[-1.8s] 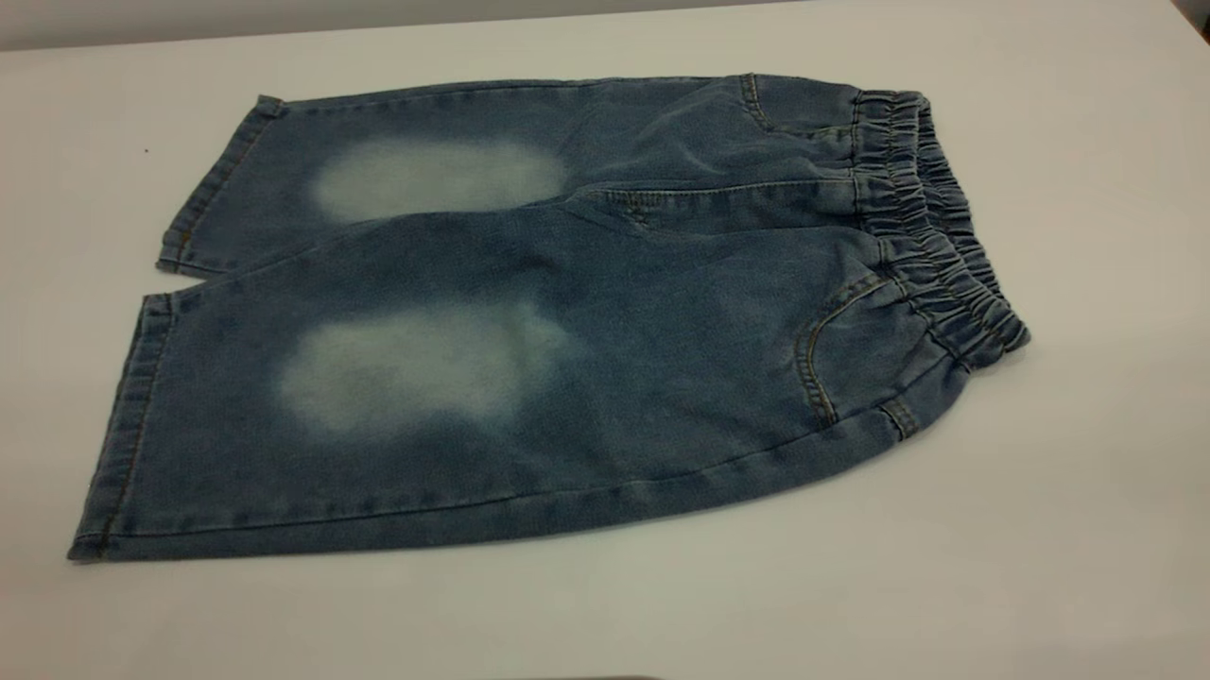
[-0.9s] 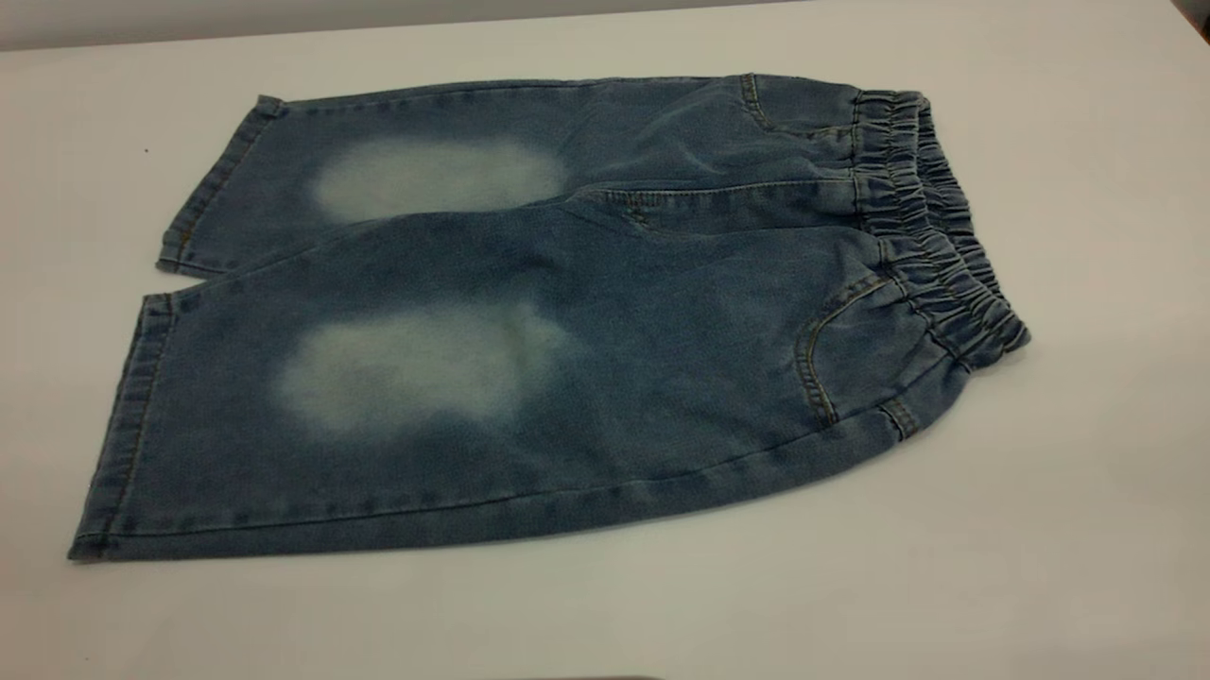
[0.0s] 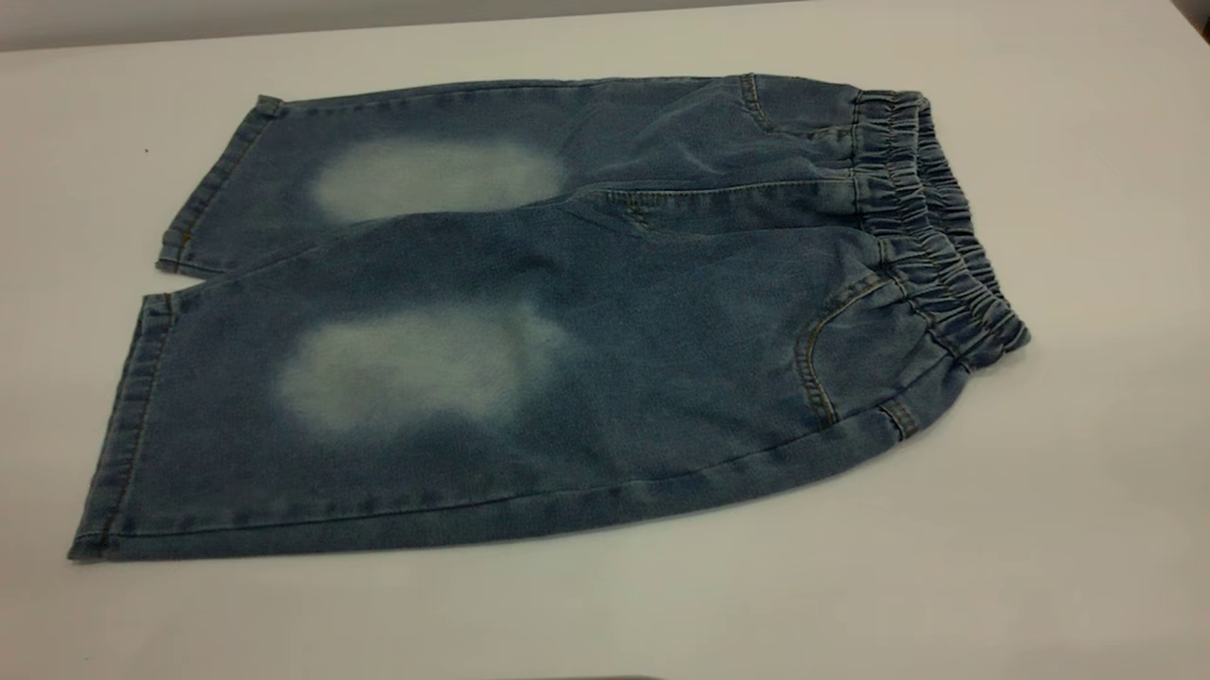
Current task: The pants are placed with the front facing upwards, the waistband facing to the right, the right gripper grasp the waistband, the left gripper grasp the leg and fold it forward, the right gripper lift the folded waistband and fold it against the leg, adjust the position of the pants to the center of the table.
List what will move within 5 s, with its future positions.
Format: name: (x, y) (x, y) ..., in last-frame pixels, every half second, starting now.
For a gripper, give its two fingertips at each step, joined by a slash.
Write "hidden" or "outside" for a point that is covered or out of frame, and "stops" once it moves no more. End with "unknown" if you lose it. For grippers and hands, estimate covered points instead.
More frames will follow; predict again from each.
left gripper: outside outside outside outside (64, 25)/(57, 4) (70, 22)/(62, 2) (72, 21)/(64, 2) (72, 21)/(64, 2) (72, 21)/(64, 2) (72, 21)/(64, 2) (65, 53)/(68, 27)
right gripper: outside outside outside (1091, 47)/(1202, 140) (1015, 178)/(1122, 252) (969, 282)/(1071, 345) (943, 290)/(1038, 351) (908, 273)/(989, 339) (870, 257)/(934, 331) (861, 215)/(927, 303) (902, 267)/(933, 310)

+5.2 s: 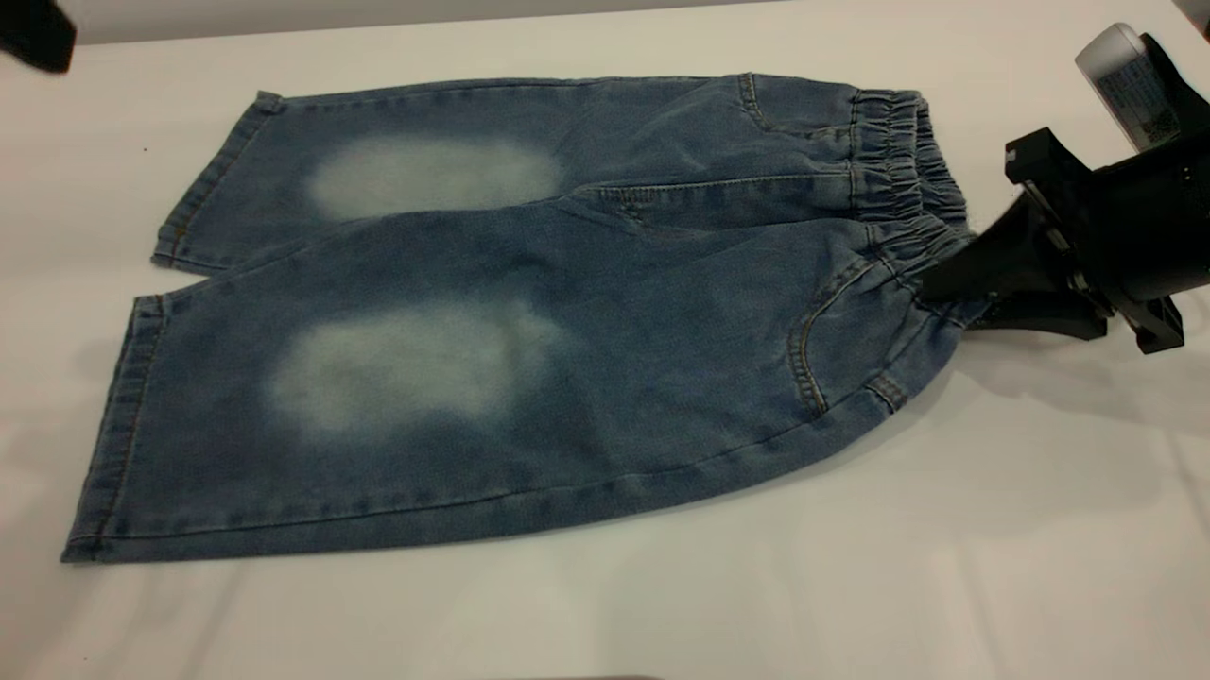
blue denim pants: (526, 312) (526, 312) (526, 312) (526, 312) (526, 311) (529, 303) (539, 269) (548, 234) (582, 189) (605, 165) (619, 148)
left gripper: (62, 66)/(70, 38) (21, 366)/(3, 370) (57, 442)/(0, 457) (119, 536)/(10, 528) (158, 547)/(65, 547) (143, 519)/(124, 520) (118, 393)/(104, 399) (94, 267)/(83, 278) (164, 145)/(155, 158) (268, 84)/(257, 94) (335, 60)/(323, 69)
right gripper: (919, 289)/(936, 314) (928, 298)/(940, 314) (928, 298)/(940, 314) (928, 298)/(940, 314) (928, 298)/(940, 314) (934, 289)/(945, 304) (960, 242)/(971, 258) (987, 195)/(996, 211) (1013, 137)/(1022, 154) (984, 85)/(995, 101) (958, 53)/(969, 68)

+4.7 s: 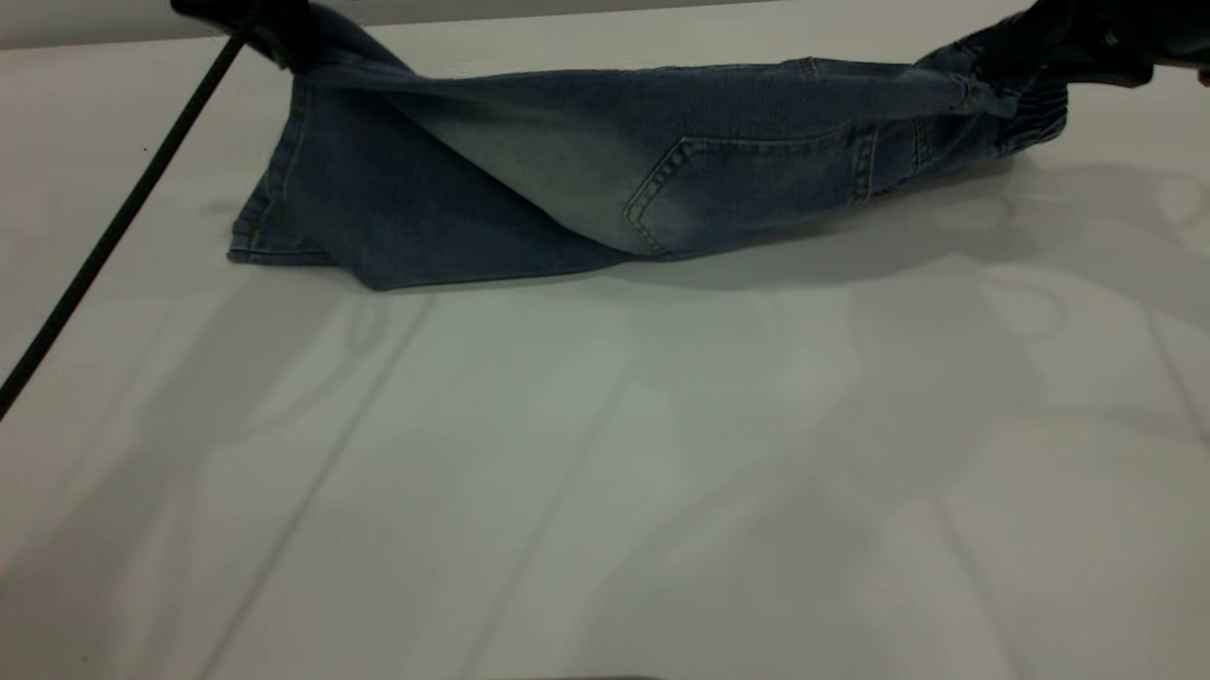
blue denim pants: (614, 155) (622, 143) (629, 131) (628, 125) (617, 127) (606, 128) (598, 129) (590, 130) stops
left gripper: (314, 57)/(302, 66) (352, 63)/(339, 71) (391, 70)/(376, 76) (397, 74)/(382, 79) (363, 75)/(347, 77) (329, 75)/(312, 76) (325, 82)/(284, 70) (324, 90)/(256, 64) (330, 95)/(238, 58) (417, 78)/(336, 45) (434, 48)/(351, 23)
right gripper: (972, 62)/(983, 77) (947, 45)/(958, 60) (922, 28)/(933, 44) (916, 16)/(929, 33) (934, 8)/(952, 32) (953, 1)/(975, 30) (941, 31)/(981, 73) (924, 66)/(985, 122) (909, 97)/(988, 164) (909, 78)/(984, 142) (876, 74)/(938, 133)

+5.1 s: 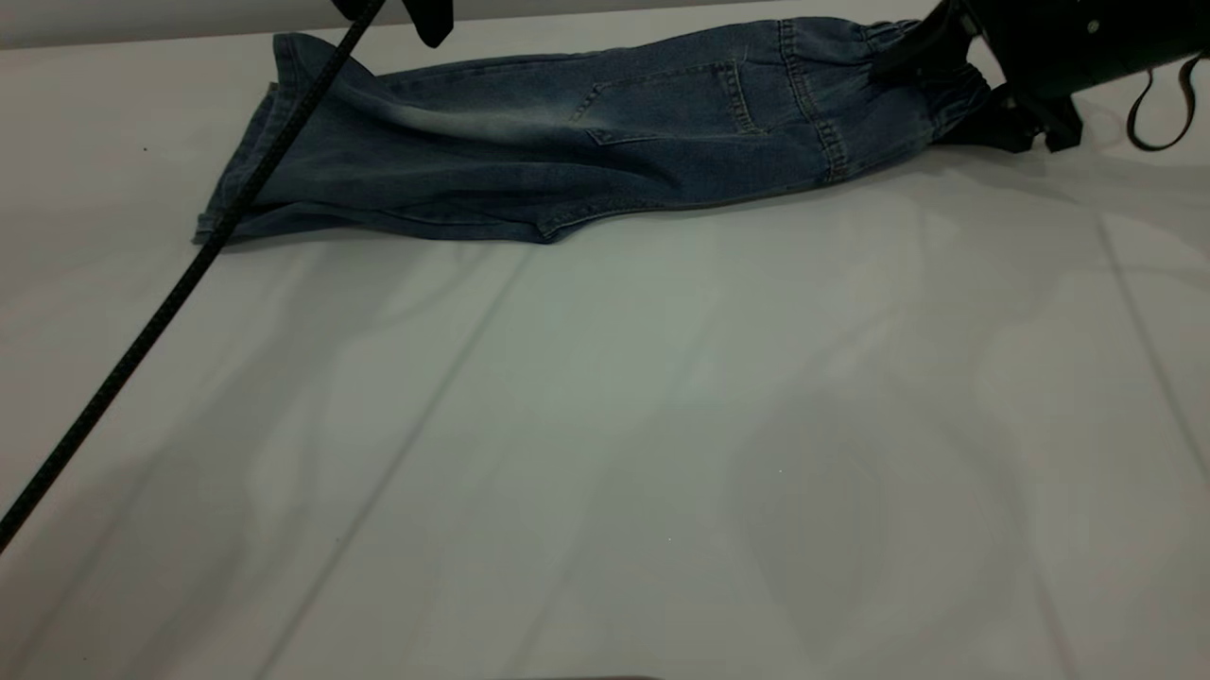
blue denim pants: (582, 130) (557, 129) (550, 138) (578, 150) (584, 158) (567, 161) (539, 159) (508, 155) stops
left gripper: (435, 43)/(352, 19) (502, 58)/(428, 37) (565, 179)/(499, 151) (644, 190)/(577, 159) (575, 141)/(503, 116) (433, 114)/(357, 100) (401, 179)/(335, 172) (403, 176)/(335, 168) outside outside outside
right gripper: (870, 74)/(930, 132) (870, 43)/(885, 60) outside outside outside (711, 4)/(720, 11) outside outside (480, 19)/(490, 34) (470, 13)/(476, 35) (460, 7)/(462, 35)

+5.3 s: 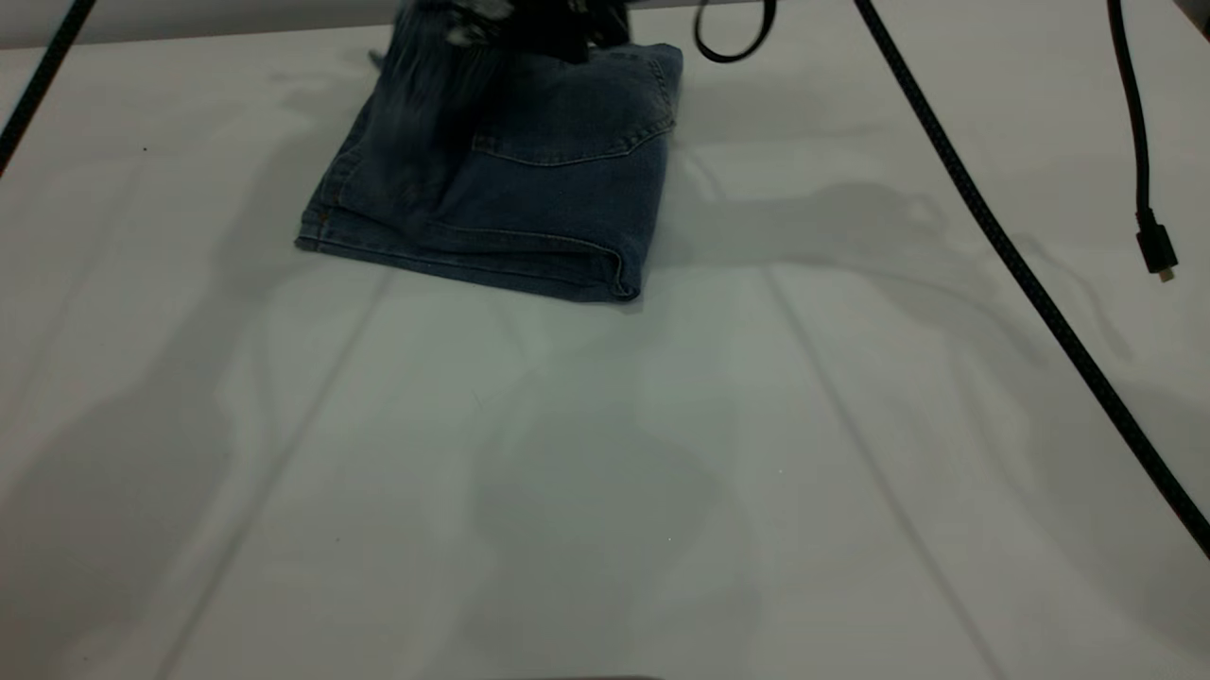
blue denim pants: (507, 161) (505, 166) (505, 166) (507, 167) (533, 174) (626, 196) stops
left gripper: outside outside (461, 13)/(425, 0) (485, 171)/(441, 149) (540, 201)/(483, 174) (636, 191)/(570, 158) (624, 87)/(556, 51) outside outside outside outside
right gripper: (454, 4)/(454, 36) (568, 4)/(566, 49) (754, 0)/(766, 30) outside outside outside outside outside outside outside outside

